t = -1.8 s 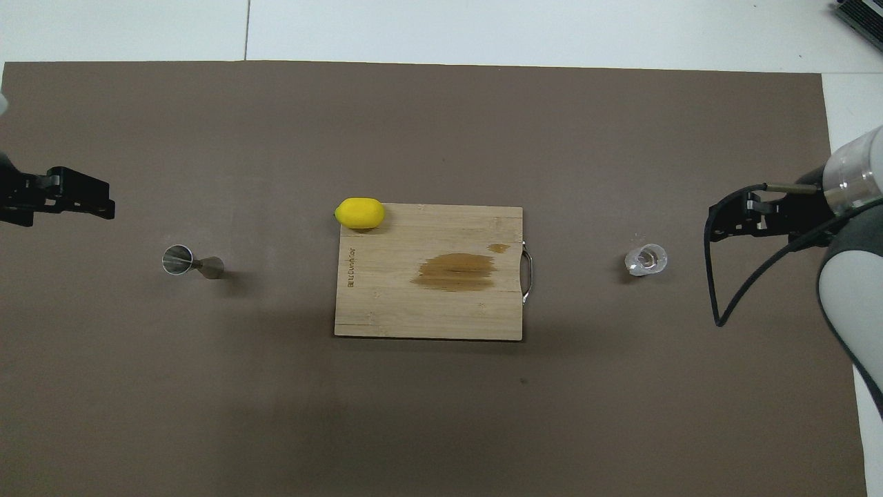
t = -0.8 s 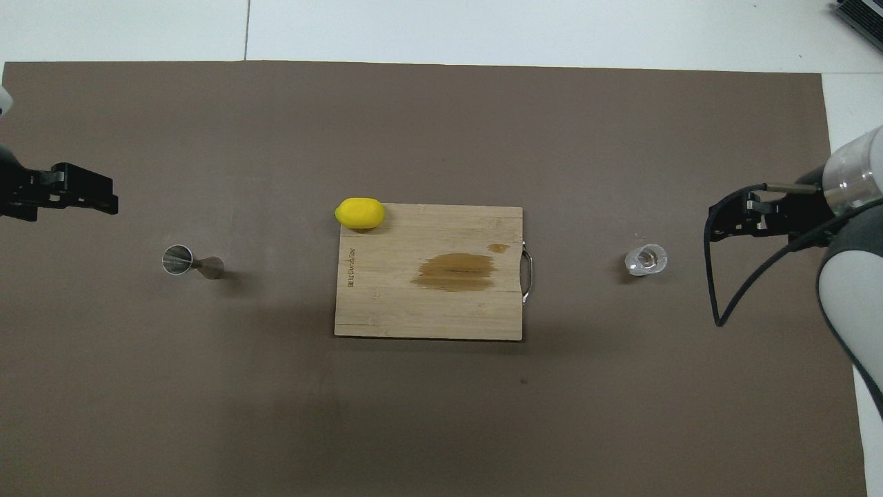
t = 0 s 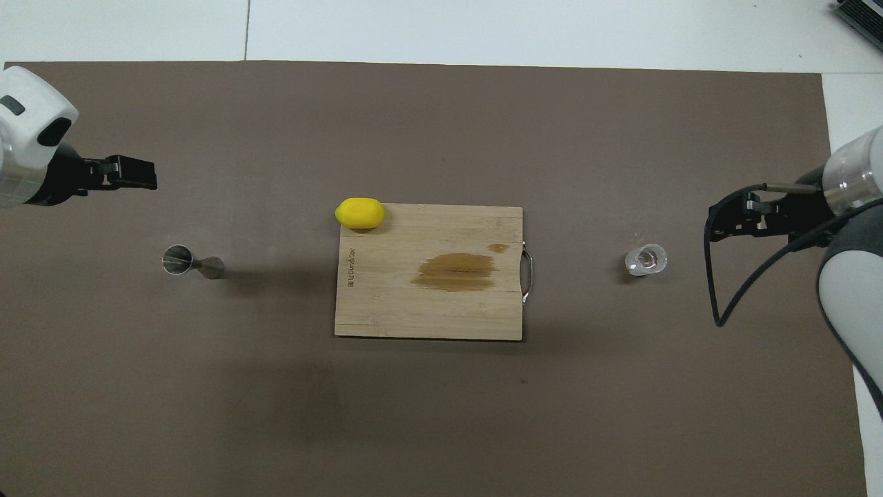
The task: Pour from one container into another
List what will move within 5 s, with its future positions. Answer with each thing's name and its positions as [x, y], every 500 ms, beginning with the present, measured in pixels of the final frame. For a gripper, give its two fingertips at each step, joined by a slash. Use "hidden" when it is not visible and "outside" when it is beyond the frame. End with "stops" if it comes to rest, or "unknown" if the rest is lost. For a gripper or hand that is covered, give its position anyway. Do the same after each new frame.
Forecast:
robot's left gripper: [148, 179]/[82, 186] [169, 169]/[107, 175] [200, 195]/[140, 197] [204, 214]/[142, 214] [209, 212]/[156, 221] [173, 217]/[135, 218] [145, 225]/[130, 199] [140, 241]/[141, 195] [161, 279]/[167, 226] [171, 293]/[176, 239] [175, 298]/[175, 245]

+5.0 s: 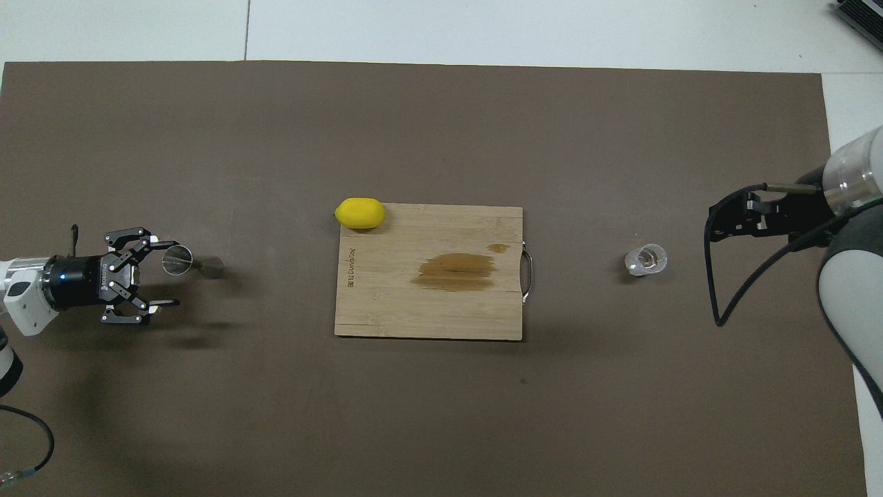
steel jigger: [192, 262] [192, 262] [192, 262] [192, 262] [192, 262] [191, 261] [191, 260] [216, 258] [257, 257] [338, 258] [424, 260]
robot's left gripper: [174, 298]/[174, 245] [175, 299]/[174, 246] [174, 296]/[170, 244] [176, 287]/[171, 238] [183, 275]/[178, 236] [186, 268]/[182, 238] [186, 267]/[182, 239] [209, 266]/[207, 237] [262, 265]/[264, 236] [335, 262]/[338, 232] [441, 269]/[439, 240]
robot's right gripper: [789, 242]/[715, 233] [789, 242]/[715, 233] [789, 242]/[715, 233] [790, 242]/[716, 233] [790, 242]/[716, 233] [790, 242]/[716, 233] [790, 242]/[716, 233] [791, 242]/[717, 233] [791, 242]/[717, 233] [787, 239]/[716, 221] [752, 259]/[698, 214]

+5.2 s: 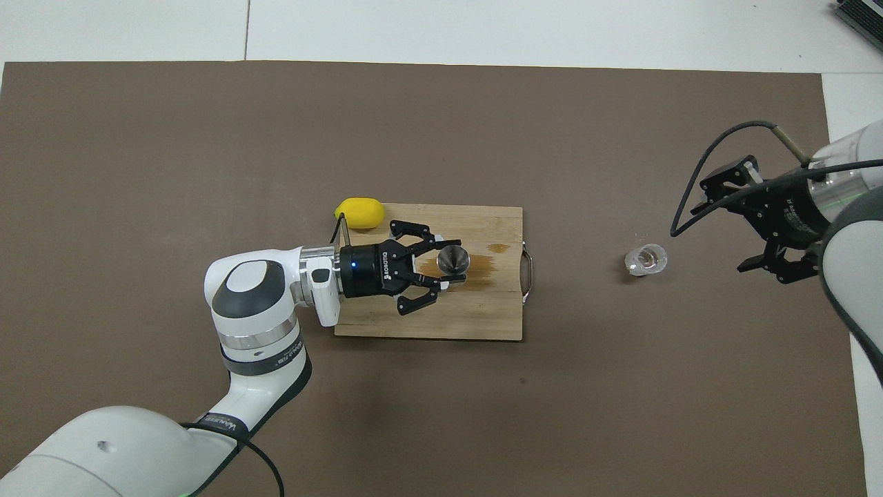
steel jigger: [453, 261] [460, 263] [467, 268] [469, 269] [468, 267] [465, 262] stops
small clear glass: [646, 260] [646, 260] [646, 260] [646, 260] [646, 260] [646, 260] [644, 257] [635, 249] [571, 240] [537, 237] [509, 234]
robot's left gripper: [462, 272]/[458, 241] [471, 272]/[465, 242] [479, 277]/[472, 248] [481, 279]/[475, 249] [478, 276]/[471, 247] [461, 283]/[447, 232] [425, 274]/[412, 222] [362, 280]/[358, 228] [259, 292]/[268, 238] [157, 274]/[172, 218] [95, 277]/[102, 216]
robot's right gripper: [742, 263]/[697, 212] [722, 258]/[699, 206] [699, 245]/[684, 198] [678, 262]/[664, 219] [651, 278]/[637, 236] [647, 280]/[634, 240] [638, 272]/[631, 246] [633, 264]/[625, 238] [568, 257]/[563, 230] [526, 255]/[523, 227] [510, 250]/[506, 222]

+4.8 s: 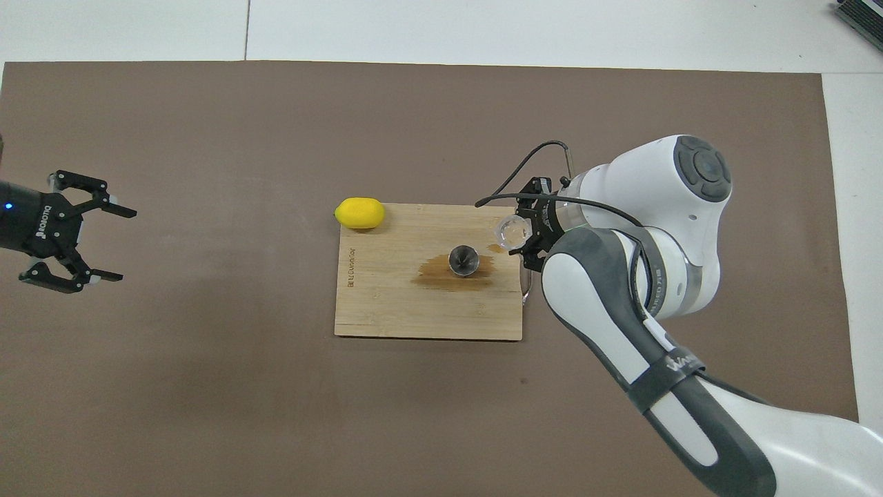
small clear glass: [515, 232] [501, 237] [489, 243] hidden hidden hidden hidden hidden [470, 254] stops
robot's left gripper: [118, 274]/[130, 215] [69, 281]/[59, 218] [63, 278]/[20, 232] [86, 259]/[21, 234] [85, 243]/[13, 237] [86, 232]/[13, 228] [98, 212]/[26, 208] [106, 209]/[34, 208] [103, 210]/[31, 209] [84, 210]/[8, 209] [80, 210]/[3, 209]
robot's right gripper: [514, 250]/[511, 222] [502, 253]/[496, 225] [502, 253]/[493, 225] [499, 256]/[486, 230] [505, 253]/[490, 228] [503, 252]/[486, 228] [499, 252]/[481, 229] [501, 249]/[484, 224] [493, 256]/[479, 230] stops

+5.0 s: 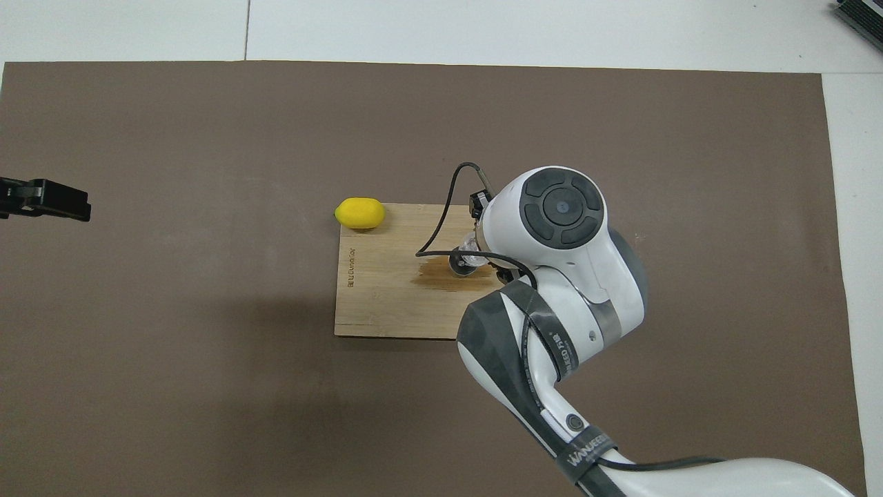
small clear glass: [473, 250] [480, 247] [489, 241] [529, 230] [602, 228] [644, 240] [655, 249] stops
robot's left gripper: [80, 210]/[3, 209] [87, 208]/[12, 210] [91, 207]/[17, 211] stops
robot's right gripper: [493, 257]/[481, 230] [497, 254]/[486, 227] [501, 251]/[492, 224] [528, 241]/[525, 214] [593, 245]/[592, 218] [643, 257]/[642, 232] [646, 264]/[644, 239] [649, 278]/[642, 236] [663, 272]/[656, 223] [682, 281]/[655, 236] [675, 287]/[623, 264]

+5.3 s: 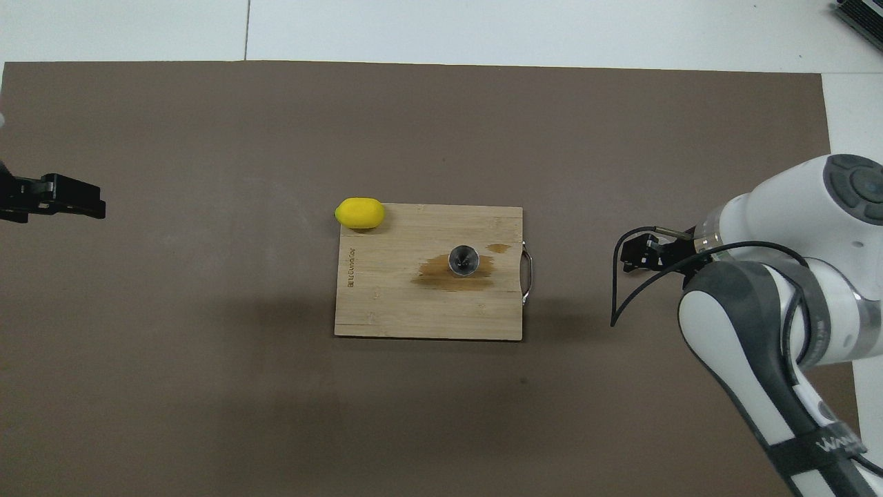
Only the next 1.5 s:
robot's right gripper: [697, 269]/[640, 257] [751, 219]/[680, 214] [780, 222]/[704, 222] [782, 238]/[708, 239]

